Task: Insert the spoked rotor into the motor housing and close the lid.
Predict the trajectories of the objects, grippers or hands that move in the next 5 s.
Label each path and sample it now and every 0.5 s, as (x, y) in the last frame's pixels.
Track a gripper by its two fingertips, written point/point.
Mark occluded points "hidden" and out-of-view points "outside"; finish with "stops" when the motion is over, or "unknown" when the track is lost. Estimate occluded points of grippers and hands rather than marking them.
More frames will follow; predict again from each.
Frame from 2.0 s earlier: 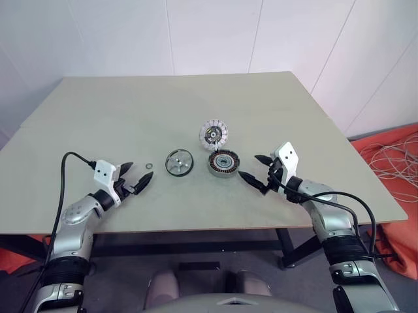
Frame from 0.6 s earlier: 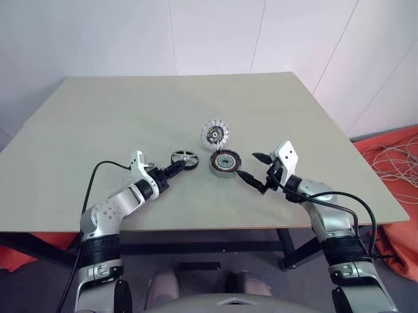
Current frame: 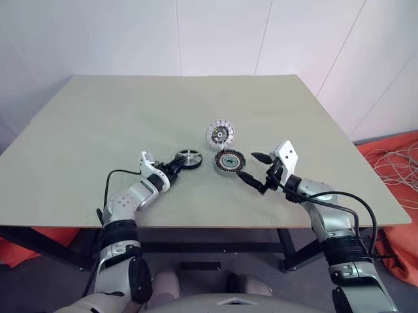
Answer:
spoked rotor: (189, 159) (171, 154) (119, 150) (130, 154) (130, 157) (128, 157) (123, 158) stops
motor housing with copper coils: (230, 163) (229, 165) (230, 164) (229, 164) (228, 164) (227, 164) (224, 162) (219, 160) (200, 166) (195, 171) hidden
round motor lid: (220, 134) (219, 135) (220, 135) (219, 135) (218, 135) (217, 135) (216, 133) (220, 129) (198, 134) (195, 141) (195, 142)
left gripper: (182, 160)/(184, 157) (162, 153)/(163, 150) (111, 151)/(112, 146) (124, 158)/(124, 145) (129, 167)/(137, 158) (124, 152)/(146, 164) (131, 147)/(152, 163) (130, 145)/(149, 160) (126, 144)/(145, 159) (127, 146)/(147, 160) (129, 148)/(148, 162)
right gripper: (251, 153)/(236, 171) (250, 151)/(235, 169) (250, 151)/(234, 170) (247, 150)/(233, 170) (239, 152)/(231, 176) (234, 162)/(236, 186) (231, 158)/(238, 180) (224, 154)/(229, 169) (205, 160)/(210, 174) (199, 166)/(204, 180) (195, 166)/(201, 188)

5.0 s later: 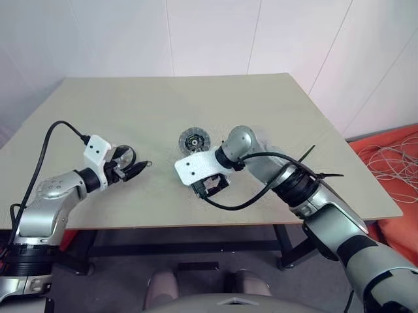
spoked rotor: (122, 158) (124, 157) (123, 157) (126, 157) (128, 157) (128, 156) (129, 156) (131, 156) hidden hidden (135, 155)
round motor lid: (195, 142) (197, 143) (196, 142) (199, 143) (200, 143) (200, 143) (200, 143) (200, 143) (201, 143) (203, 143) (206, 143)
left gripper: (129, 148)/(148, 162) (131, 154)/(153, 162) (140, 158)/(165, 162) (140, 158)/(165, 162) (141, 159)/(165, 163) (147, 160)/(161, 163) (157, 162)/(161, 164) (185, 161)/(187, 164) (202, 162)/(203, 166) (204, 167)/(205, 171) (206, 169)/(208, 172)
right gripper: (195, 166)/(201, 188) (218, 143)/(218, 173) (244, 156)/(240, 183) (249, 155)/(244, 182) (248, 155)/(243, 182) (248, 154)/(243, 181) (248, 153)/(242, 180) (249, 151)/(242, 178) (249, 149)/(241, 176) stops

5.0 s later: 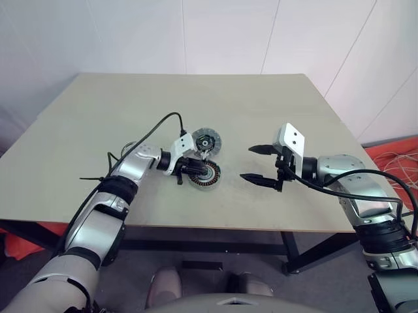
left gripper: (206, 169)/(208, 172) (207, 166)/(209, 174) (202, 152)/(208, 173) (182, 140)/(192, 160) (153, 148)/(168, 163) (149, 155)/(166, 169) (149, 153)/(165, 168) (148, 153)/(165, 166) (148, 152)/(165, 166) stops
right gripper: (248, 149)/(240, 175) (248, 149)/(240, 175) (245, 149)/(237, 174) (228, 152)/(221, 168) (210, 162)/(209, 166) (205, 168)/(204, 171) (199, 170)/(199, 173) (197, 159)/(197, 162) (182, 160)/(182, 164) (189, 167)/(189, 170) (193, 167)/(193, 170)

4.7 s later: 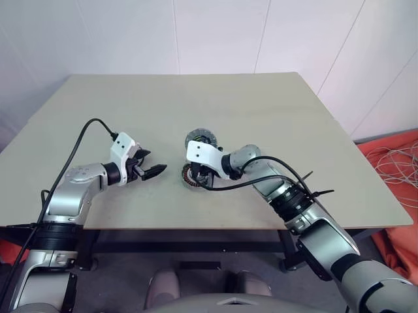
spoked rotor: (131, 156) (131, 156) (131, 156) (131, 156) (131, 156) (130, 156) (130, 157) (131, 156) (133, 155) (136, 154) (141, 151)
left gripper: (151, 151)/(167, 165) (152, 151)/(168, 165) (152, 151)/(168, 164) (152, 150)/(168, 164) (149, 150)/(166, 163) (137, 152)/(156, 157) (128, 153)/(139, 145) (114, 163)/(118, 145) (114, 166)/(119, 149) (127, 162)/(130, 152) (135, 160)/(138, 156)
right gripper: (192, 169)/(192, 172) (194, 165)/(193, 169) (195, 162)/(195, 165) (195, 166)/(194, 169) (198, 161)/(197, 165) (211, 153)/(206, 166) (216, 152)/(210, 174) (216, 155)/(211, 182) (217, 157)/(212, 184) stops

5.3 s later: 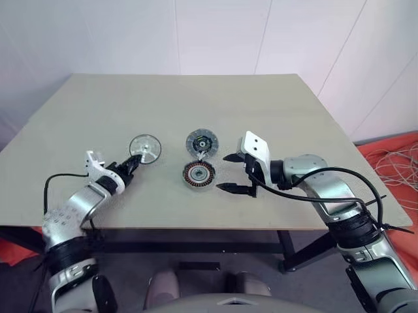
spoked rotor: (145, 149) (169, 158) (192, 159) (197, 165) (200, 168) (202, 171) (202, 172) (200, 172) (200, 172) (197, 172) (195, 172)
left gripper: (138, 159)/(141, 155) (161, 167)/(164, 163) (183, 169)/(186, 165) (189, 172)/(192, 168) (191, 174)/(194, 169) (192, 176)/(196, 165) (190, 185)/(199, 163) (182, 185)/(197, 170) (103, 137)/(127, 143) (116, 141)/(139, 147) (118, 143)/(140, 148)
right gripper: (223, 158)/(216, 186) (226, 157)/(219, 184) (227, 158)/(220, 184) (227, 158)/(220, 185) (227, 158)/(220, 185) (227, 158)/(220, 185) (227, 157)/(219, 184) (223, 155)/(216, 182) (199, 153)/(197, 156) (198, 160)/(196, 164) (197, 167)/(196, 170)

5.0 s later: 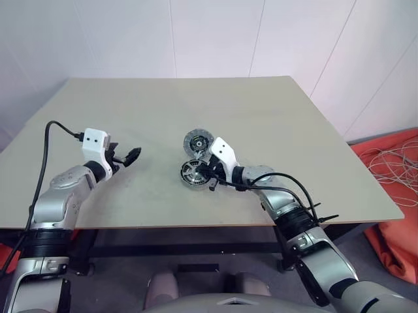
left gripper: (118, 143)/(140, 148) (121, 143)/(144, 148) (123, 143)/(146, 148) (125, 143)/(148, 148) (127, 145)/(149, 149) (125, 148)/(147, 152) (123, 152)/(145, 155) (124, 161)/(145, 166) (131, 167)/(149, 181) (142, 167)/(157, 187) (145, 164)/(160, 183)
right gripper: (197, 167)/(196, 170) (192, 166)/(191, 170) (193, 164)/(192, 167) (190, 164)/(189, 168) (190, 164)/(189, 169) (200, 164)/(202, 179) (209, 165)/(216, 188) (211, 165)/(223, 190) (209, 168)/(225, 186) (207, 165)/(217, 179) (195, 161)/(202, 174)

